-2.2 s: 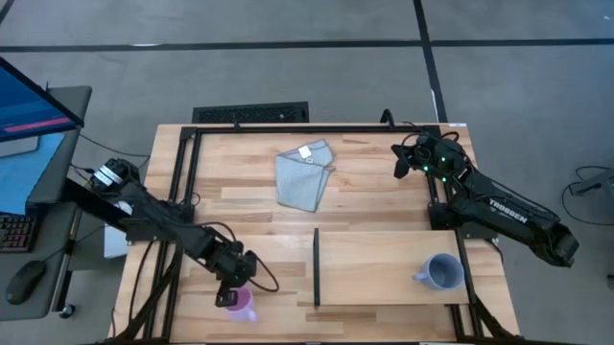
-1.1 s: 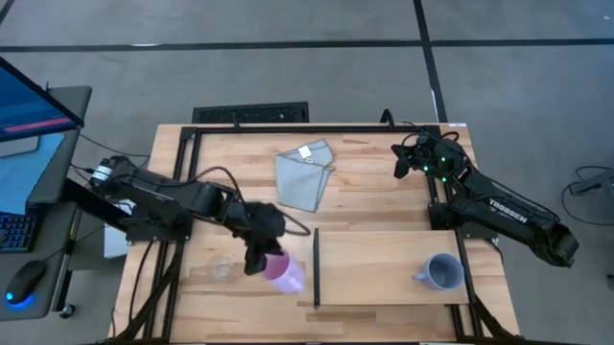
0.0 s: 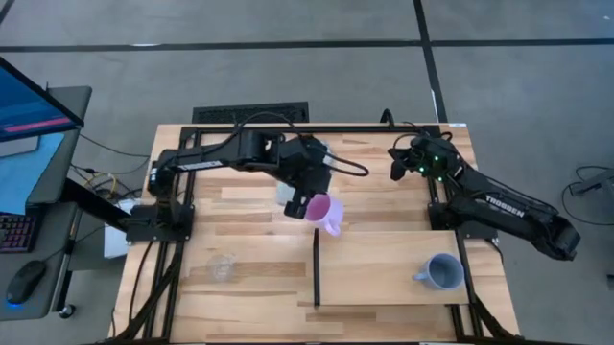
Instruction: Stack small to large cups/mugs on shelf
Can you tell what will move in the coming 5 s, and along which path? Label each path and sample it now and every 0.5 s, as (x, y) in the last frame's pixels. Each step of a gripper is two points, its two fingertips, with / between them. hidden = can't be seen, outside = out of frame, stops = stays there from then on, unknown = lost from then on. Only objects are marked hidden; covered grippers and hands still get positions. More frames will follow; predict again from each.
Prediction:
pink mug: (324, 212) (335, 223) (343, 236) (345, 243) (343, 199) (340, 203) (334, 208) (331, 211) (330, 214) (333, 217) (335, 218)
robot's left gripper: (326, 193)/(326, 193) (337, 205)/(337, 205) (346, 219)/(346, 219) (347, 222)/(347, 222) (340, 181)/(340, 181) (339, 187)/(339, 187) (336, 192)/(336, 192) (330, 196)/(330, 196) (330, 198)/(330, 198) (334, 203)/(334, 204) (336, 201)/(336, 203)

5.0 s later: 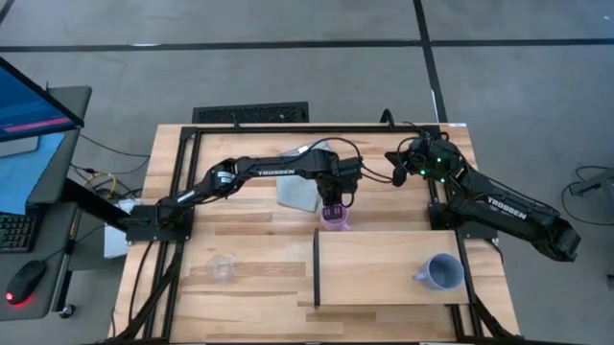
robot's left gripper: (336, 201)/(336, 203) (338, 201)/(338, 203) (338, 200)/(338, 205) (338, 195)/(339, 207) (343, 187)/(344, 201) (353, 139)/(356, 156) (338, 116)/(342, 134) (325, 121)/(330, 136) (288, 129)/(294, 143) (274, 143)/(279, 156) (270, 150)/(275, 163)

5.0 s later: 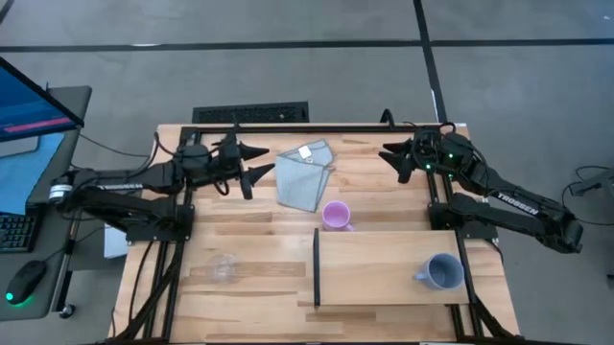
pink mug: (336, 217) (336, 217) (336, 217) (336, 217) (336, 217) (336, 217) (336, 217) (336, 217) (337, 217) (340, 212) (346, 197)
robot's left gripper: (270, 150)/(275, 163) (255, 155)/(260, 167) (253, 161)/(258, 172) (253, 161)/(259, 172) (253, 161)/(258, 172) (252, 164)/(258, 175) (251, 167)/(257, 177) stops
robot's right gripper: (379, 153)/(383, 145) (379, 153)/(383, 146) (376, 161)/(379, 152) (367, 178)/(370, 167) (349, 187)/(353, 176) (349, 209)/(350, 196) (340, 211)/(342, 198) (336, 213)/(338, 201) (338, 208)/(339, 206) (340, 205)/(341, 204) (344, 184)/(345, 184)

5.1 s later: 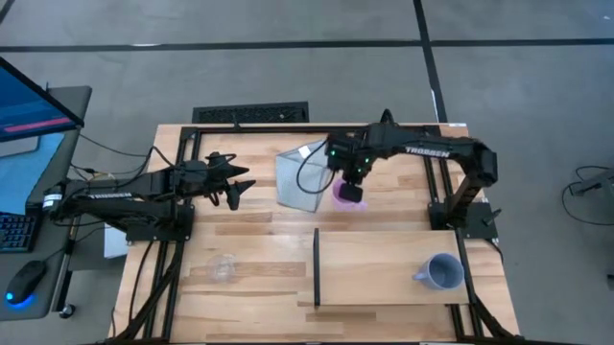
pink mug: (347, 196) (355, 194) (367, 228) (380, 262) (379, 263) (381, 265) (383, 267) (384, 268) (386, 270) stops
robot's right gripper: (347, 181)/(347, 181) (356, 175)/(356, 174) (366, 210)/(366, 209) (383, 244)/(383, 243) (385, 246)/(385, 245) (391, 250)/(391, 250) (391, 252)/(392, 252) (396, 254)/(397, 254) (401, 258)/(401, 257) stops

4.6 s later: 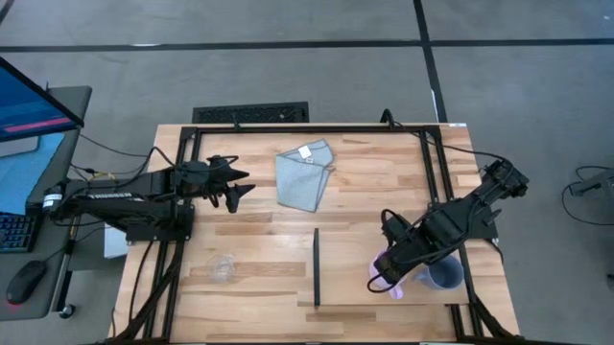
robot's right gripper: (401, 259)/(403, 258) (401, 260)/(403, 258) (400, 261)/(403, 259) (396, 263)/(405, 255) (396, 264)/(406, 255) (388, 255)/(397, 246) (372, 222)/(380, 212) (379, 161)/(390, 150) (414, 130)/(425, 123) (422, 142)/(428, 137) (412, 156)/(416, 152)

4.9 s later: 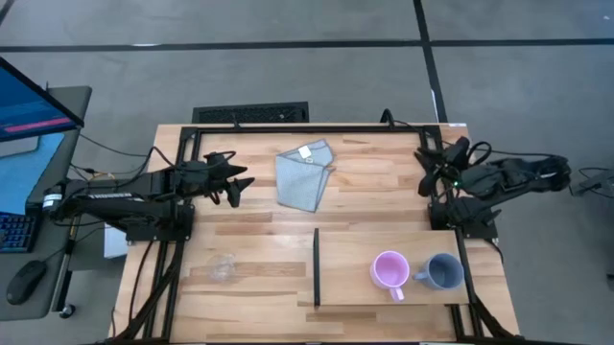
robot's left gripper: (249, 168)/(255, 178) (249, 168)/(255, 178) (248, 168)/(255, 177) (248, 168)/(255, 177) (247, 165)/(254, 175) (254, 182)/(256, 194) (250, 201)/(251, 213) (235, 232)/(234, 243) (222, 247)/(222, 257) (218, 252)/(220, 264) (217, 254)/(219, 262)
robot's right gripper: (413, 153)/(418, 149) (408, 156)/(412, 152) (398, 154)/(402, 150) (400, 149)/(400, 149) stops

